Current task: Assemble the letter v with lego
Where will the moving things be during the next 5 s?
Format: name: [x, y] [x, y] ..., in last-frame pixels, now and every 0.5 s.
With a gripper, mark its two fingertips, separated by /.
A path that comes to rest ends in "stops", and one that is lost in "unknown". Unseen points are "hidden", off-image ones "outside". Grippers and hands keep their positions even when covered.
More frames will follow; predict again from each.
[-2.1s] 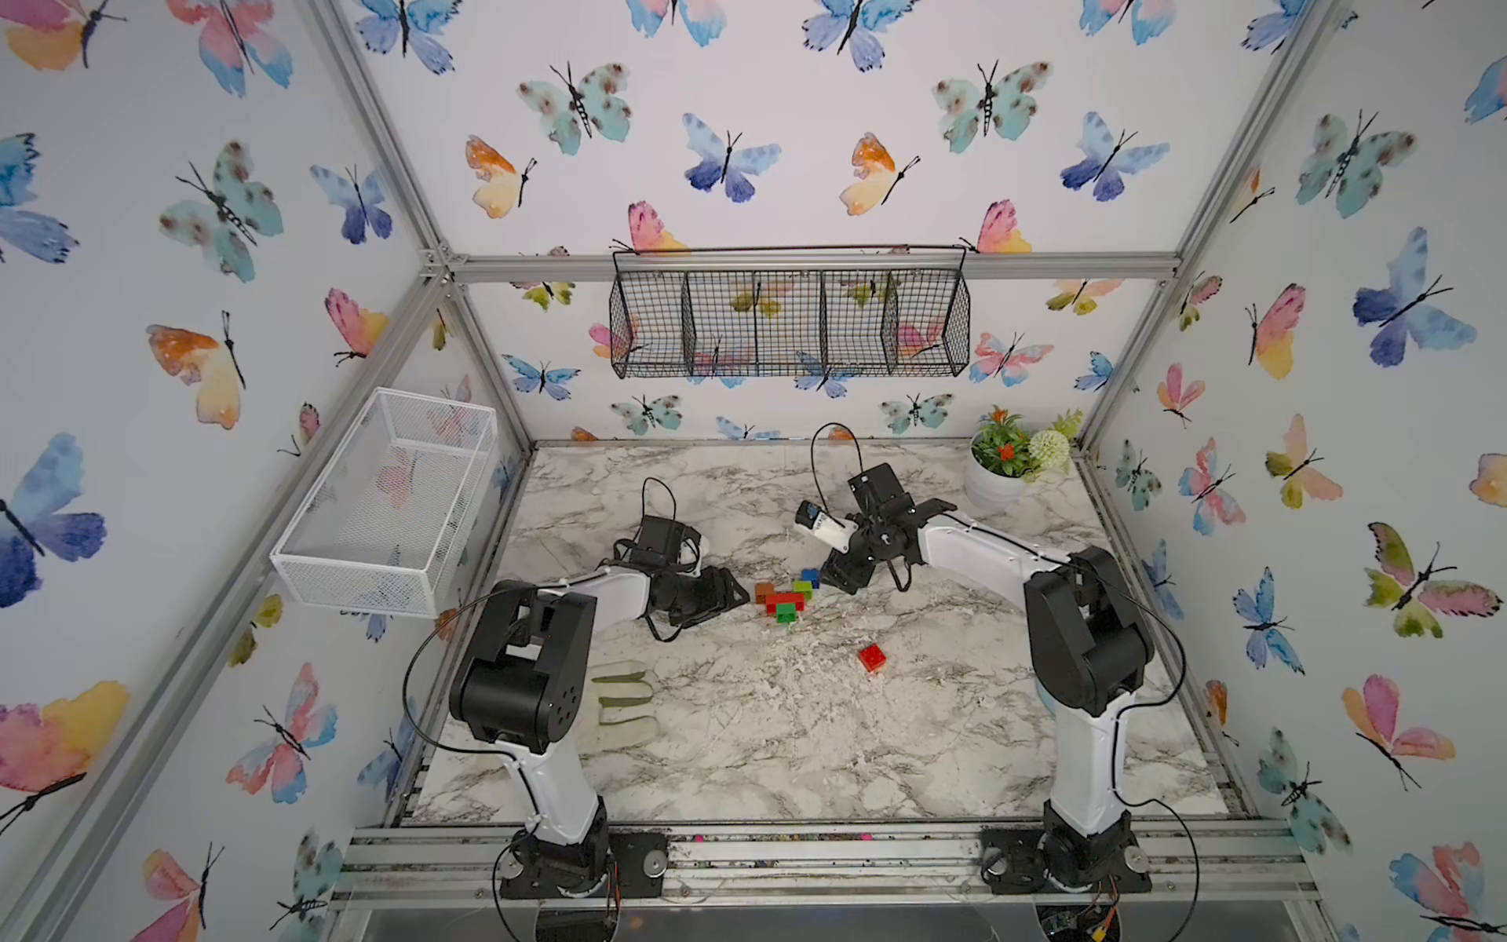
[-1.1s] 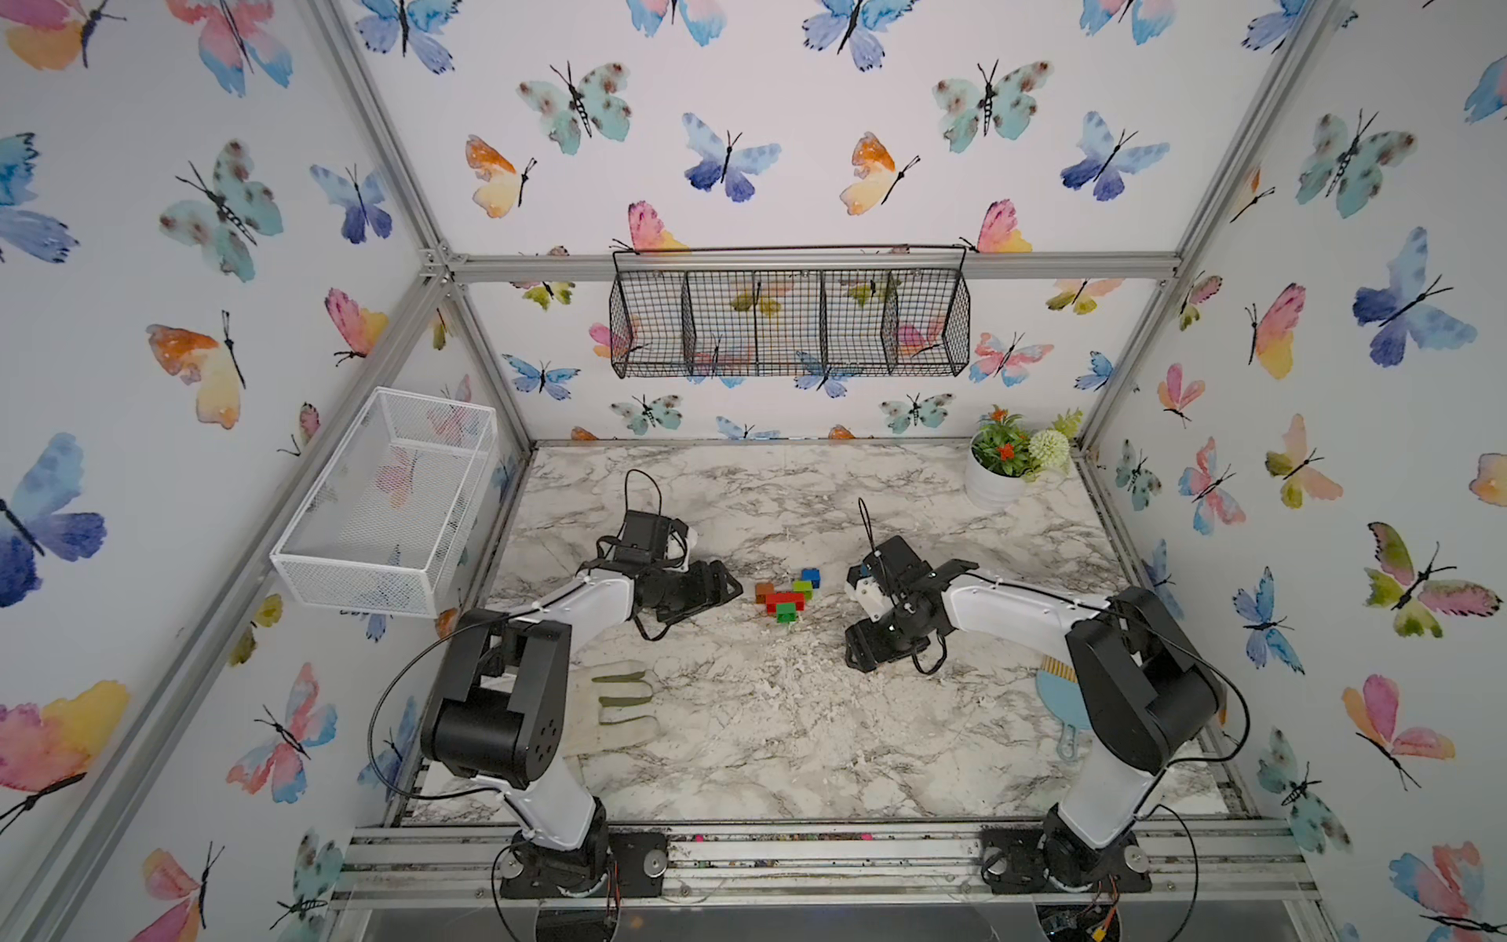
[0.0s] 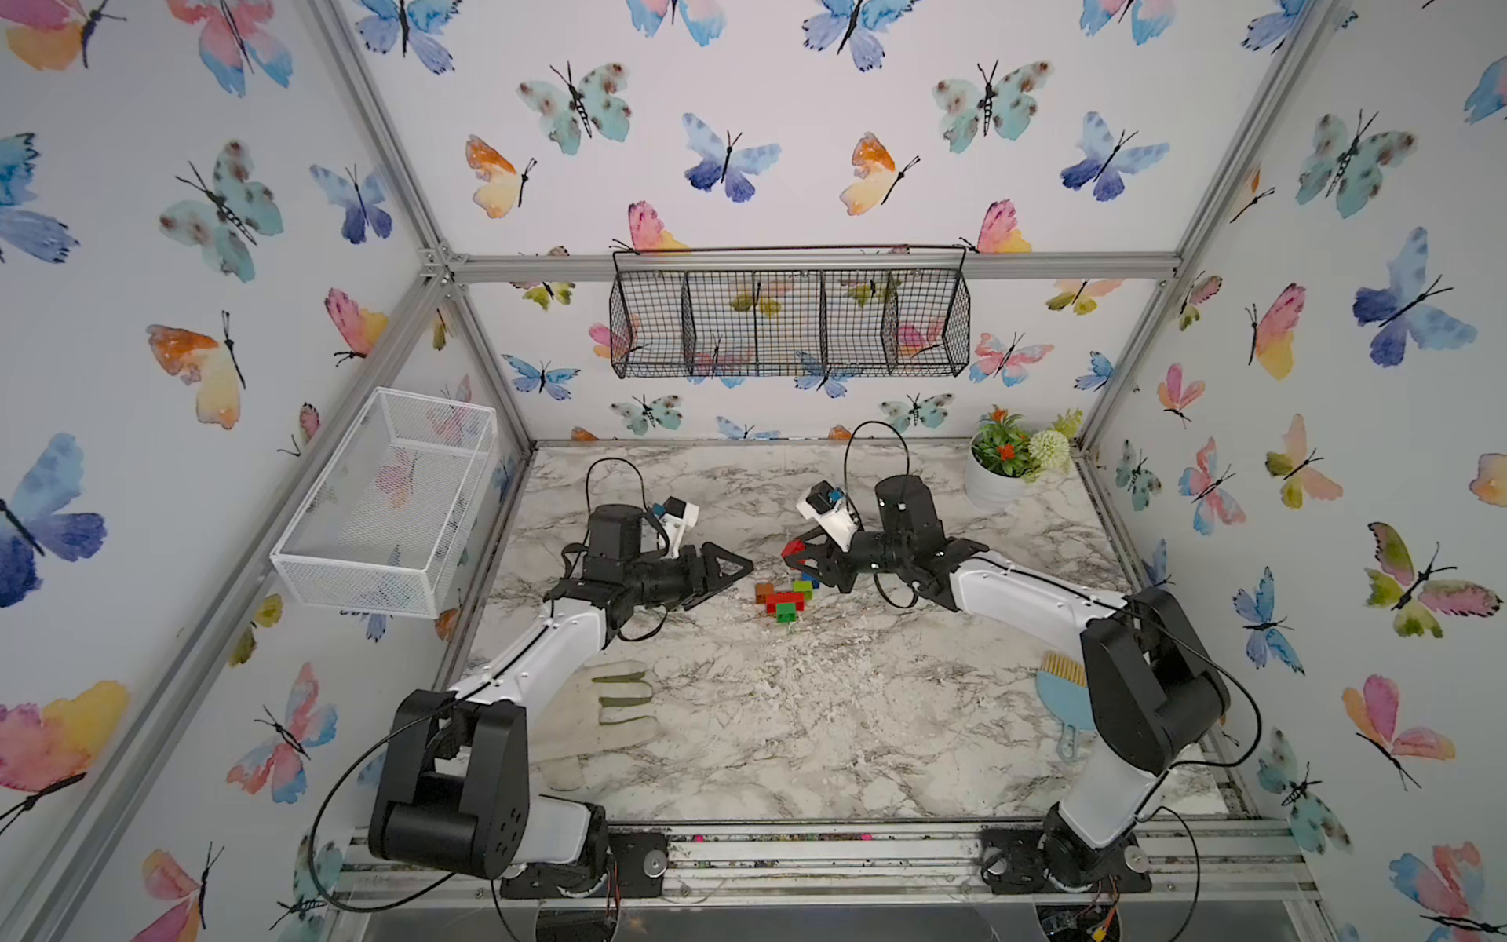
small red lego brick: [794, 551] [779, 572] [772, 569] [766, 565] [745, 565] [741, 565] [742, 563] [740, 561] [741, 563] hidden hidden
robot's left gripper: [733, 579]/[752, 566] [753, 577]/[774, 568] [768, 577]/[791, 571] [773, 569]/[784, 565] [729, 553]/[739, 544] [731, 566]/[746, 550] [722, 548]/[757, 528] [710, 523]/[749, 544] [720, 539]/[751, 559] [726, 549]/[753, 566] [730, 553]/[745, 560]
robot's right gripper: [785, 561]/[793, 546] [776, 585]/[775, 565] [774, 585]/[773, 564] [772, 580]/[773, 556] [798, 593]/[806, 560] [810, 591]/[820, 558] [816, 589]/[826, 556] [829, 580]/[842, 550] stops

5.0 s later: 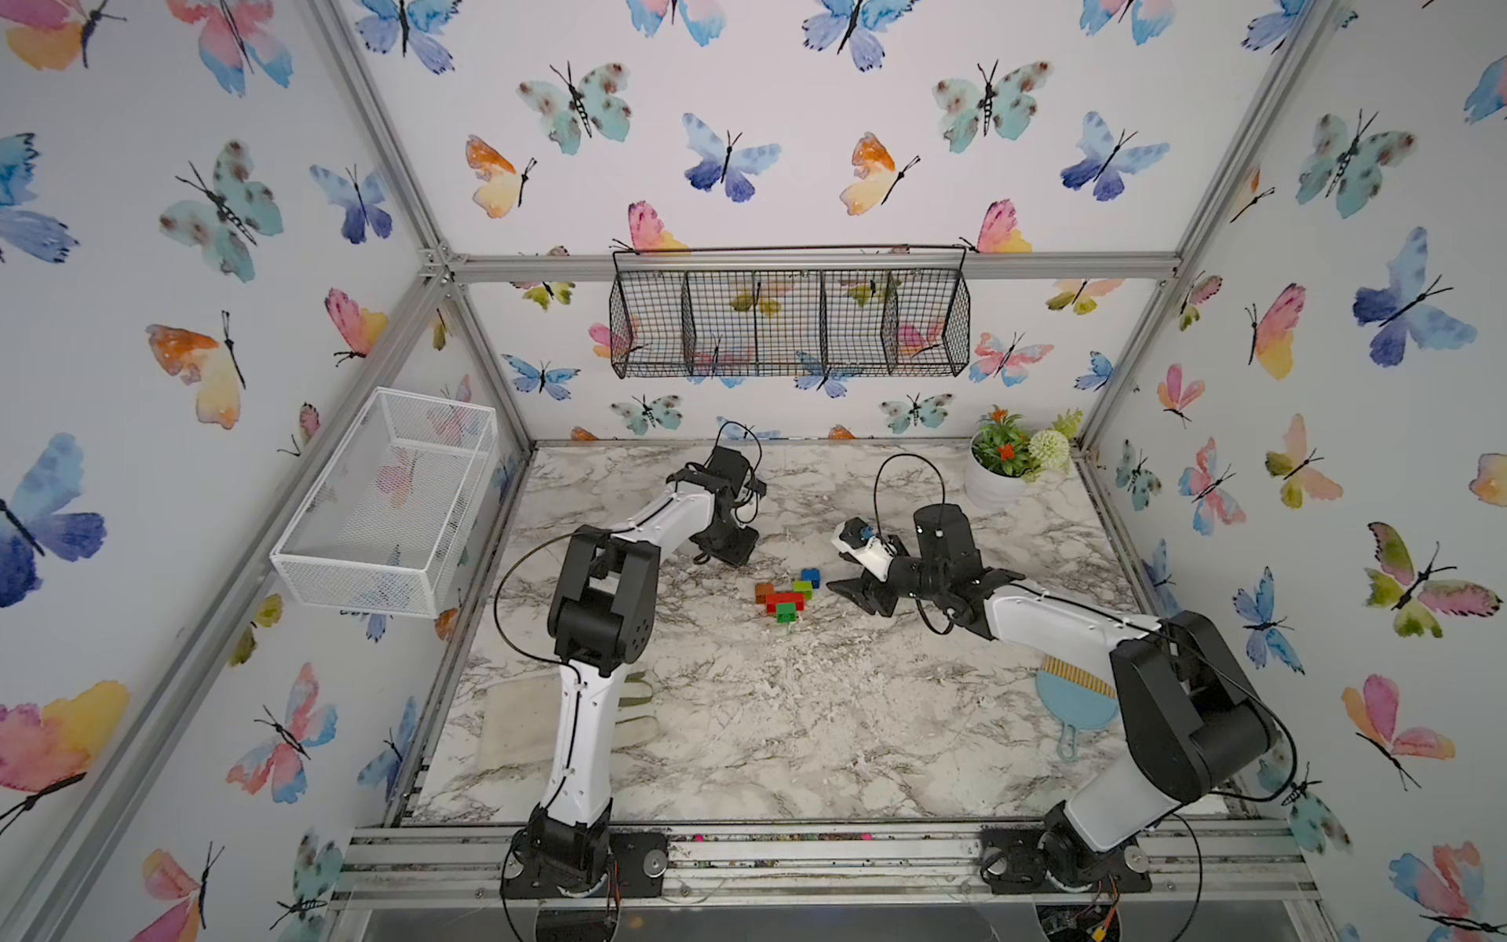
robot's left gripper: [730, 553]/[744, 560] [737, 570]/[754, 571] [741, 576]/[769, 574] [725, 518]/[775, 525] [735, 541]/[761, 592] [752, 552]/[767, 604] [751, 561]/[763, 607] stops
robot's right gripper: [829, 585]/[842, 556] [830, 583]/[842, 555] [828, 585]/[840, 559] [826, 585]/[840, 567] [825, 597]/[839, 586] [824, 602]/[838, 592] [820, 599]/[834, 589] [816, 599]/[828, 592] [812, 597]/[821, 591] [810, 596]/[820, 590] [806, 585]/[817, 579]

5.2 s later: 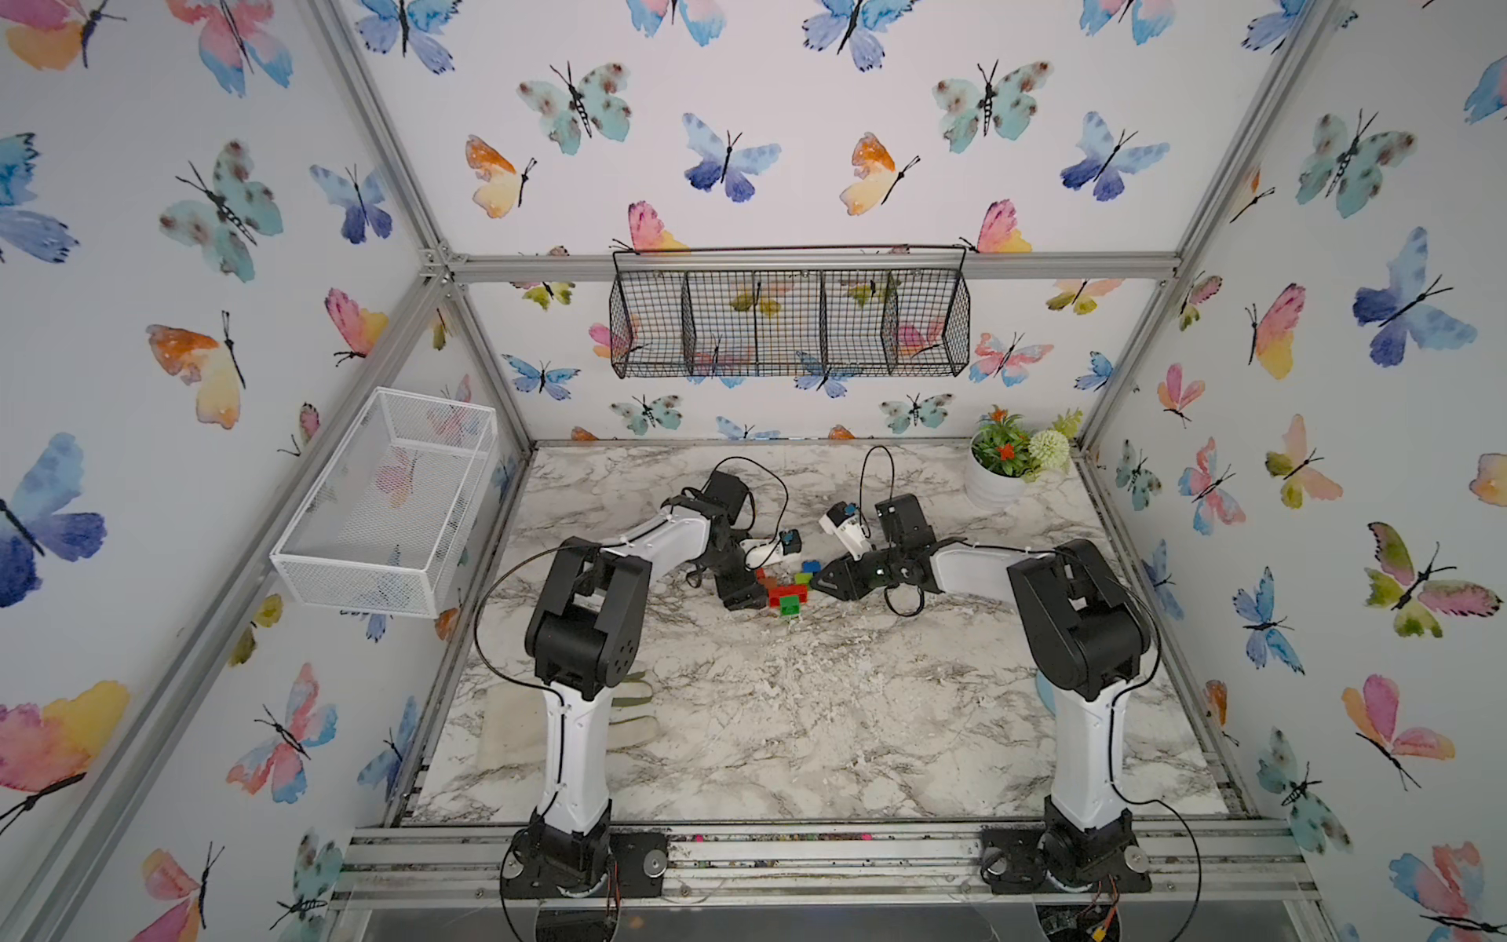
robot's left gripper: [754, 570]/[763, 605] [755, 571]/[763, 603] [755, 571]/[764, 600] [756, 573]/[763, 599] [757, 573]/[764, 598] [757, 575]/[764, 597] [758, 575]/[764, 596] [758, 571]/[765, 598] [759, 570]/[766, 593] [757, 567]/[767, 597] [734, 532]/[760, 575]

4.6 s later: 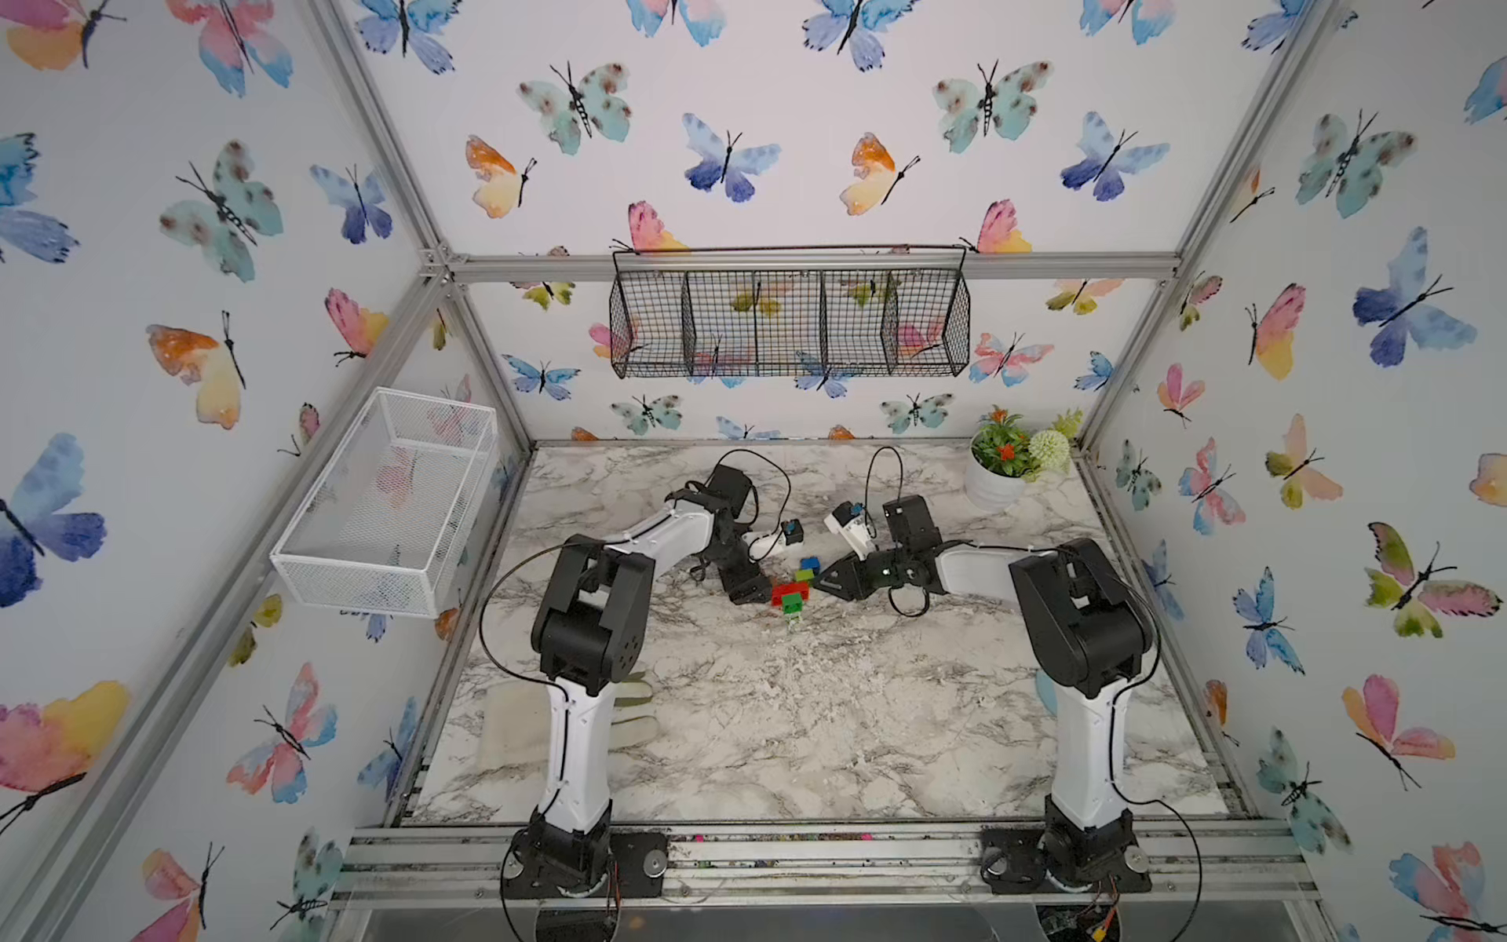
robot's left gripper: [756, 564]/[768, 599] [722, 525]/[753, 565] [650, 515]/[698, 521] [642, 510]/[694, 512] [640, 522]/[694, 528] [620, 535]/[674, 539] [592, 542]/[650, 540] [575, 557]/[635, 555] [590, 595]/[648, 596] [591, 582]/[649, 584] [591, 580]/[650, 583]
robot's right gripper: [814, 583]/[824, 577] [813, 587]/[825, 581] [790, 585]/[801, 580] [814, 559]/[829, 551] [924, 529]/[977, 521] [991, 529]/[1049, 532] [988, 539]/[1046, 540] [981, 574]/[1038, 573] stops

